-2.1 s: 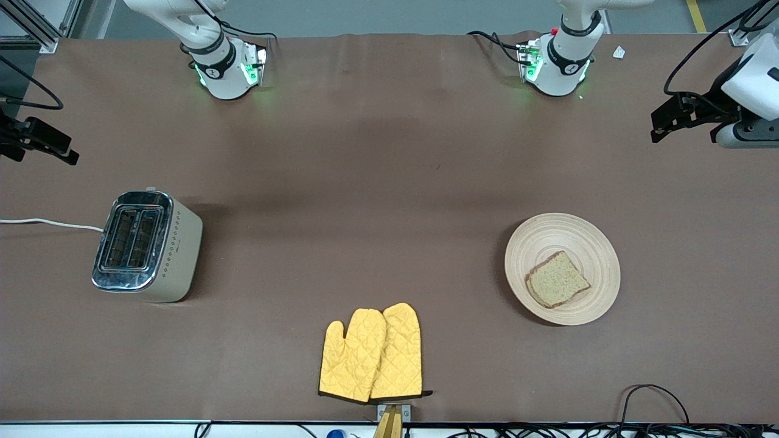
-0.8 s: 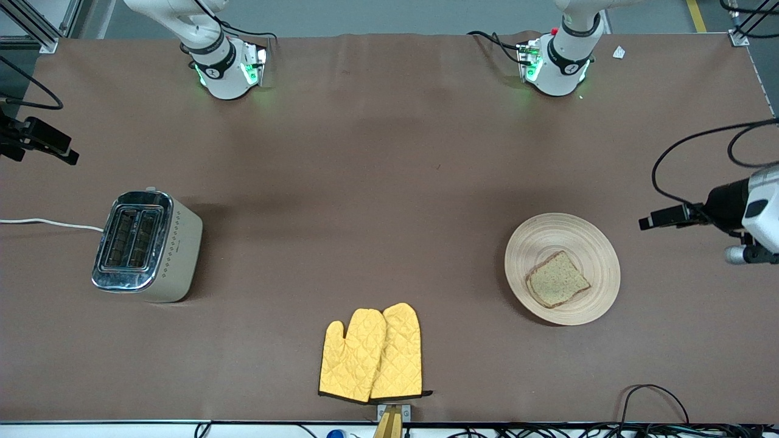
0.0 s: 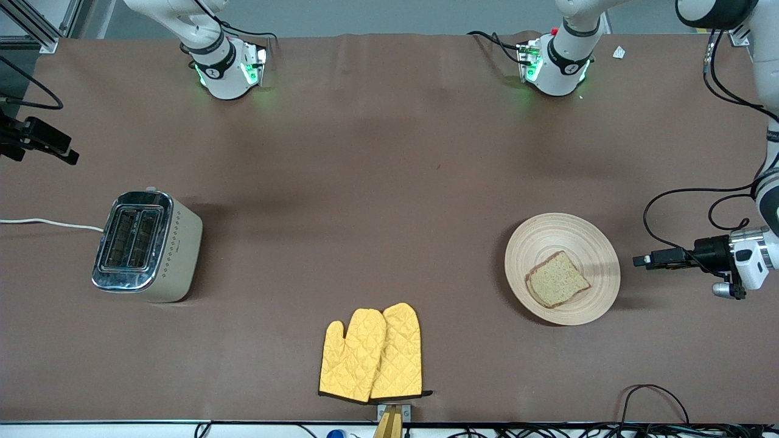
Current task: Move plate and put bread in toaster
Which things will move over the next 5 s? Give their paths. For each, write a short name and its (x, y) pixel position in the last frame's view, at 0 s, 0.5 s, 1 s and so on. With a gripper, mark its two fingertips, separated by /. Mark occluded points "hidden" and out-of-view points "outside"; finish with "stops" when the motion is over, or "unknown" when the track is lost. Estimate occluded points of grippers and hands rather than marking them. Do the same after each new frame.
round wooden plate: (562, 269) (562, 269) (560, 270) (558, 271) (548, 270) (499, 259) (452, 250) (410, 246) (375, 241) (373, 237) (372, 234)
slice of bread: (557, 280) (557, 280) (555, 281) (552, 282) (541, 280) (489, 269) (441, 260) (400, 256) (366, 252) (365, 247) (364, 243)
robot's left gripper: (635, 262)/(647, 266) (618, 267)/(624, 271) (608, 269)/(612, 271) (606, 269)/(606, 270) (598, 276)/(598, 276) (554, 275)/(554, 276) (486, 265)/(487, 266) (439, 256)/(440, 257) (418, 248)/(419, 249) (417, 242)/(419, 243) (419, 248)/(428, 253)
robot's right gripper: (25, 157)/(75, 160) (25, 157)/(75, 160) (25, 157)/(75, 160) (25, 157)/(75, 160) (25, 157)/(75, 160) (25, 157)/(75, 160) (25, 157)/(75, 160) (25, 157)/(75, 160) (30, 158)/(79, 161) (87, 170)/(131, 168) (189, 209)/(231, 205)

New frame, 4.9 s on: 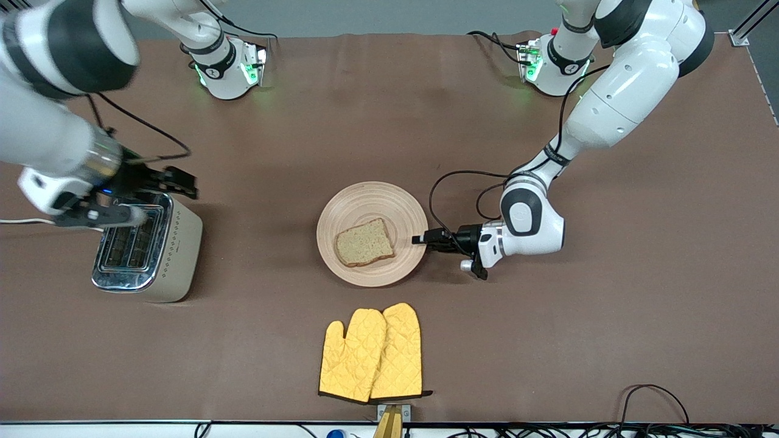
slice of bread: (364, 243) (364, 243) (364, 243) (364, 243) (364, 243) (364, 243) (300, 245) (225, 244) (144, 239) (127, 237) (128, 236)
robot's left gripper: (413, 241)/(419, 245) (464, 268)/(476, 274) (513, 273)/(535, 275) (560, 252)/(597, 256) (607, 212)/(656, 216) (643, 183)/(698, 184) (645, 156)/(698, 155) (659, 154)/(710, 152) (666, 148)/(718, 145) stops
robot's right gripper: (157, 200)/(200, 197) (254, 231)/(292, 227) (315, 245)/(341, 241) (328, 250)/(351, 247) (335, 249)/(353, 247) (342, 249)/(343, 248) (298, 239)/(300, 239) (175, 236)/(178, 236) (93, 226)/(96, 226) (70, 225)/(72, 225) (98, 236)/(100, 236)

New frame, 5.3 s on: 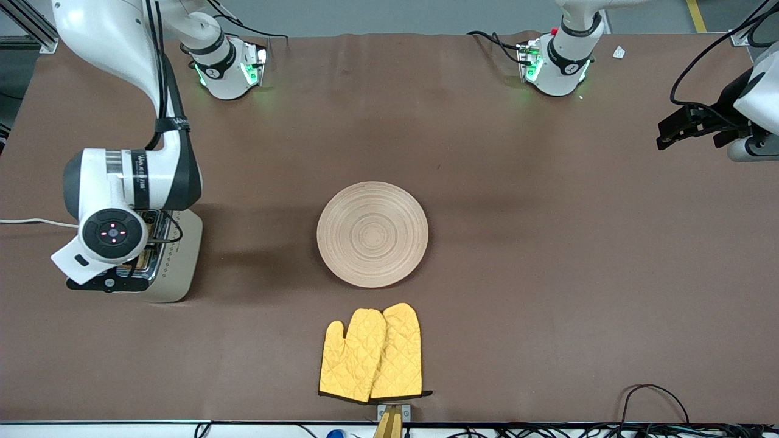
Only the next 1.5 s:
robot's left gripper: (661, 145)/(713, 143) (662, 142)/(714, 140) (663, 142)/(715, 140) (646, 138)/(701, 138)
robot's right gripper: (112, 242)/(121, 243) (89, 237)/(131, 244) (60, 201)/(107, 211) (30, 171)/(78, 179)

